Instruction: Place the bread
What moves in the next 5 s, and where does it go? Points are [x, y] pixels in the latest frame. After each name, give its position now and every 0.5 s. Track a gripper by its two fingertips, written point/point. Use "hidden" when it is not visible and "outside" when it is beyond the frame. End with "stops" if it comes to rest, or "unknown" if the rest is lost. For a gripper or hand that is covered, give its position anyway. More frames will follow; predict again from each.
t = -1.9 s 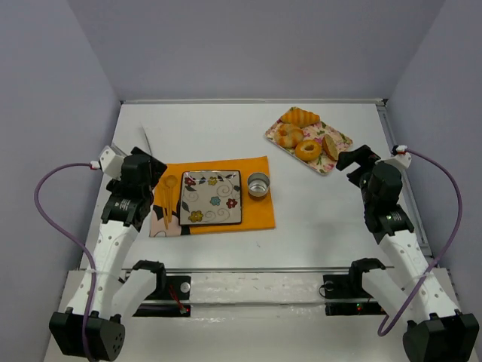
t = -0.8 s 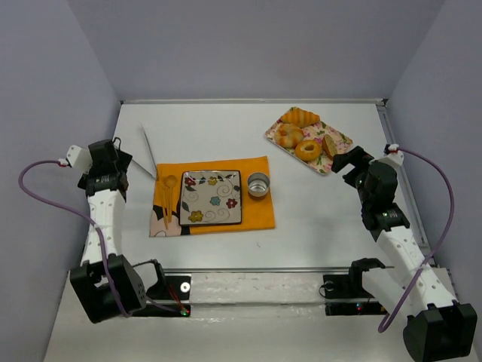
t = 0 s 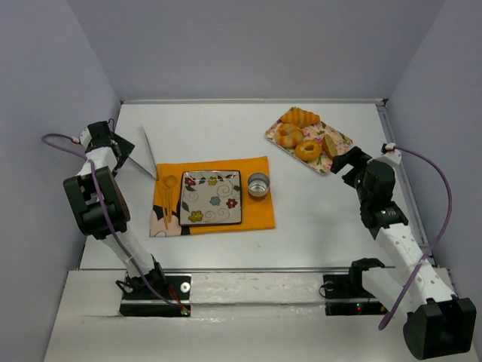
metal tongs: [140, 155] [140, 155] [142, 151] [139, 119] [199, 115] [219, 126] [225, 131] [227, 130] [229, 127] [230, 125] [230, 122]
robot's left gripper: [116, 171]/[129, 152] [122, 165]/[135, 151] [130, 160]/[130, 160] [129, 125]/[129, 125] [196, 104]/[196, 104] [221, 123]/[221, 123] [232, 130]/[232, 130] [234, 129]/[234, 129] [234, 128]/[234, 128] [234, 126]/[234, 127] [231, 126]/[234, 134]
robot's right gripper: [335, 156]/[356, 168] [336, 157]/[357, 169] [339, 155]/[359, 167] [333, 157]/[355, 166] [292, 168]/[309, 159] [252, 189]/[258, 161] [229, 178]/[230, 147] [217, 174]/[217, 148] [216, 167]/[219, 141] [217, 157]/[219, 144] [219, 150]/[221, 140]

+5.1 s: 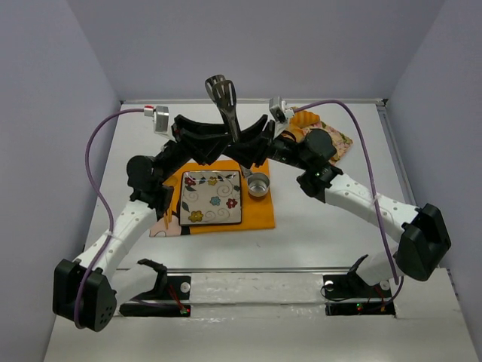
metal tongs: [230, 121] [276, 114] [310, 137] [324, 148] [331, 153] [330, 154] [333, 152] [337, 145] [331, 152] stops
robot's left gripper: [229, 124]/[234, 134] [186, 125]/[206, 123] [169, 144]/[191, 132] [155, 143]/[175, 130] stops
robot's right gripper: [220, 148]/[223, 139] [259, 124]/[267, 120] [306, 152]/[321, 153] [324, 164]/[342, 165] [325, 166]/[342, 166] [330, 167]/[342, 167] [329, 163]/[340, 164] [329, 155]/[340, 156] [328, 165]/[338, 166] [324, 170]/[339, 171] [328, 171]/[338, 171]

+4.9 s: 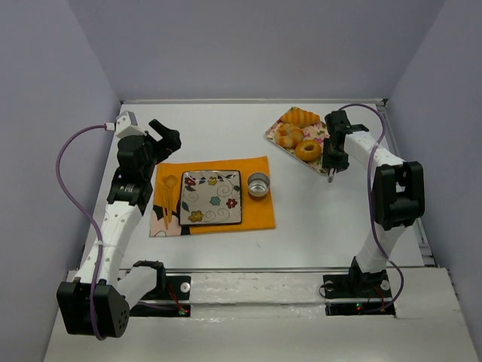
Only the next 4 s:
metal tongs: [330, 155] [334, 152] [280, 160] [238, 184] [230, 192] [227, 182] [292, 158] [300, 202] [297, 206]
bread slice: hidden hidden [240, 140] [215, 172] [207, 182] stops
robot's right gripper: [328, 171]/[337, 171] [330, 165]/[341, 165] [279, 162]/[288, 157] [235, 206]/[241, 198] [234, 210]/[243, 199] [231, 196]/[239, 186] [283, 171]/[295, 168] [294, 215]/[310, 215] [294, 205]/[320, 207]

